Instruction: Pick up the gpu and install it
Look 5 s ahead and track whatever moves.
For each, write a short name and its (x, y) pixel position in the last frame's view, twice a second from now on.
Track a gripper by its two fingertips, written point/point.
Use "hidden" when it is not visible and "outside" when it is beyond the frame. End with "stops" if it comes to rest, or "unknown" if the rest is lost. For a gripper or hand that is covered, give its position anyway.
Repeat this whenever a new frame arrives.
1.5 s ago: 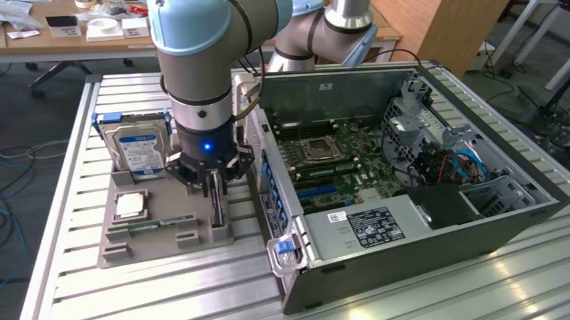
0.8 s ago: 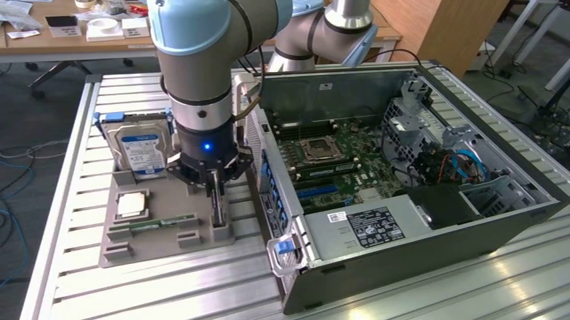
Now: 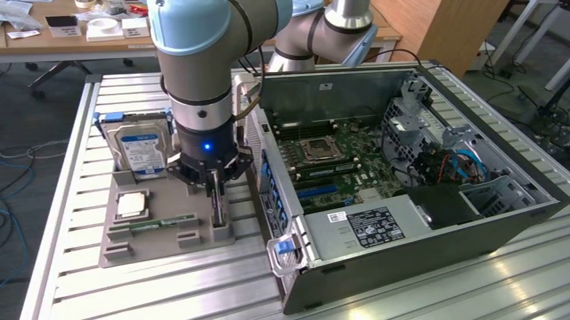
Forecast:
black graphics card: (216, 198) (216, 198) (216, 197) (216, 196) (216, 192) (215, 187) (214, 182) (214, 175) (213, 168) (212, 161) (211, 155)
gripper: (220, 193)/(210, 194) (220, 192)/(210, 194) (220, 192)/(210, 194) (220, 190)/(210, 192) (219, 186)/(209, 188) (219, 182)/(209, 184) (219, 177)/(208, 179) (218, 171)/(207, 172) (218, 164)/(207, 165) (217, 158)/(206, 159) (216, 152)/(205, 153)

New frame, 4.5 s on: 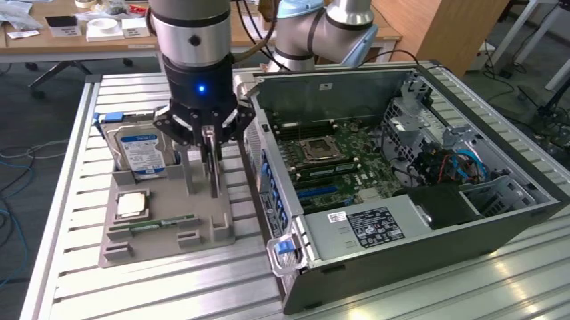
black graphics card: (212, 161) (211, 155) (211, 153) (211, 153) (211, 151) (211, 146) (210, 141) (209, 135) (209, 129) (208, 123) (208, 121)
gripper: (217, 158)/(206, 159) (216, 152)/(205, 153) (216, 150)/(205, 151) (216, 150)/(205, 151) (216, 149)/(205, 150) (216, 145)/(204, 146) (216, 139)/(204, 141) (215, 135)/(203, 136) (215, 129)/(202, 130) (214, 124)/(202, 125) (214, 120)/(201, 121)

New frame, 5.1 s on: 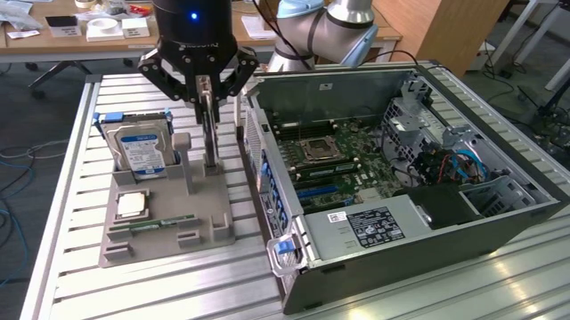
black graphics card: (208, 120) (208, 115) (207, 111) (207, 109) (207, 109) (209, 109) (212, 108) (218, 108) (223, 108) (229, 107) (235, 107)
gripper: (214, 120)/(201, 120) (214, 116)/(201, 117) (213, 112)/(200, 112) (213, 110)/(200, 111) (213, 110)/(200, 111) (214, 110)/(201, 111) (217, 110)/(204, 111) (222, 109)/(210, 110) (228, 109)/(215, 109) (233, 108)/(221, 109) (239, 108)/(226, 108)

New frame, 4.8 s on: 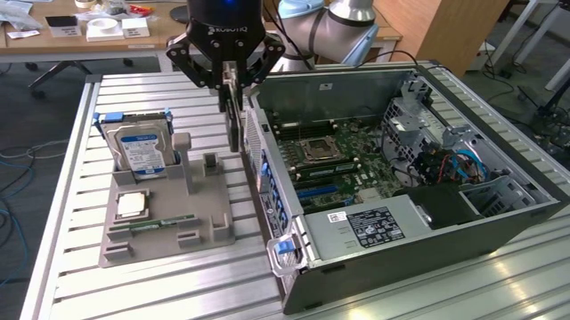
black graphics card: (232, 107) (240, 107) (246, 107) (253, 106) (261, 105) (268, 105) (275, 105) (281, 104) (288, 103) (294, 103) (299, 103)
gripper: (236, 108)/(224, 109) (242, 107)/(230, 108) (248, 107)/(236, 108) (255, 106)/(243, 107) (261, 105)/(249, 106) (268, 105)/(256, 106) (274, 104)/(263, 105) (282, 103)/(270, 104) (288, 103)/(277, 104) (295, 102)/(283, 103) (300, 102)/(289, 102)

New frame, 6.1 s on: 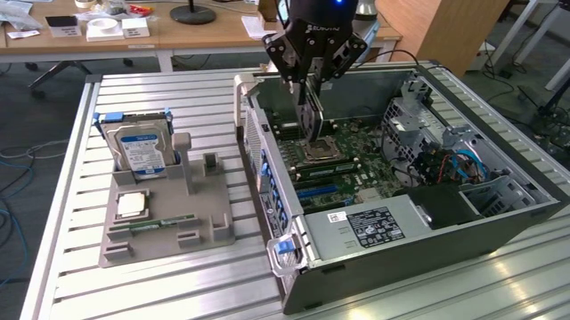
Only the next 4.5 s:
black graphics card: (311, 102) (316, 102) (320, 101) (323, 101) (327, 101) (331, 100) (335, 100) (338, 100) stops
gripper: (310, 101)/(299, 101) (315, 100)/(304, 101) (319, 100)/(308, 101) (322, 99)/(312, 100) (326, 99)/(315, 100) (330, 99)/(319, 99) (333, 98)/(323, 99) (337, 98)/(326, 99) stops

